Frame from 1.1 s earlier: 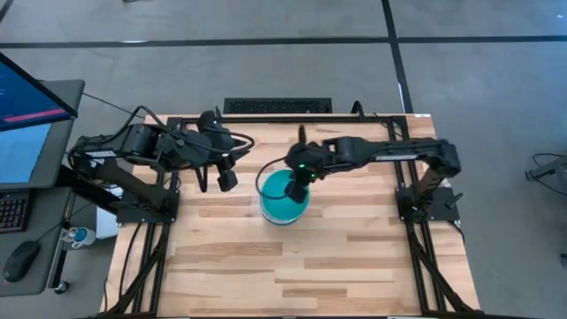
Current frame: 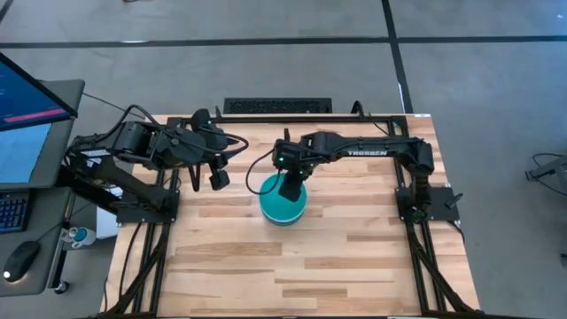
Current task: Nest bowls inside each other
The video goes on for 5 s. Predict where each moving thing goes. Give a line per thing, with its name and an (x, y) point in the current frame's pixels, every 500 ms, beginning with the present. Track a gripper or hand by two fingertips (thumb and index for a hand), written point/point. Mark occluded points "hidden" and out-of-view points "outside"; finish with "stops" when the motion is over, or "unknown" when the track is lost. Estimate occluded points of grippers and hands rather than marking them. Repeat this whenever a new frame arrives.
human hand: outside outside outside outside (4, 258)/(22, 260) (20, 244)/(33, 245) (18, 247)/(30, 248) stops
robot's left gripper: (239, 143)/(241, 150) (238, 143)/(240, 151) (236, 141)/(239, 148) (236, 141)/(238, 148) (236, 155)/(238, 162) (219, 149)/(221, 156) (203, 170)/(203, 176) (202, 177)/(201, 183) (199, 176)/(198, 182) (208, 180)/(207, 186) (208, 179)/(207, 185)
robot's right gripper: (288, 184)/(290, 180) (283, 188)/(287, 179) (276, 189)/(279, 180) (292, 178)/(294, 172) (322, 177)/(322, 169) (359, 170)/(354, 161) (379, 165)/(375, 156) (379, 181)/(374, 174) (384, 196)/(379, 190) (379, 199)/(375, 194) (378, 200)/(374, 195)

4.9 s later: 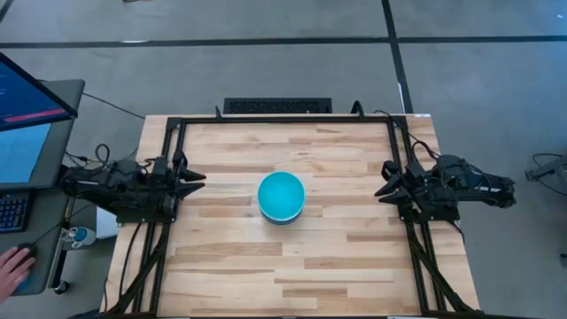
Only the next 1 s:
robot's left gripper: (208, 178)/(207, 184) (216, 186)/(214, 192) (219, 188)/(217, 194)

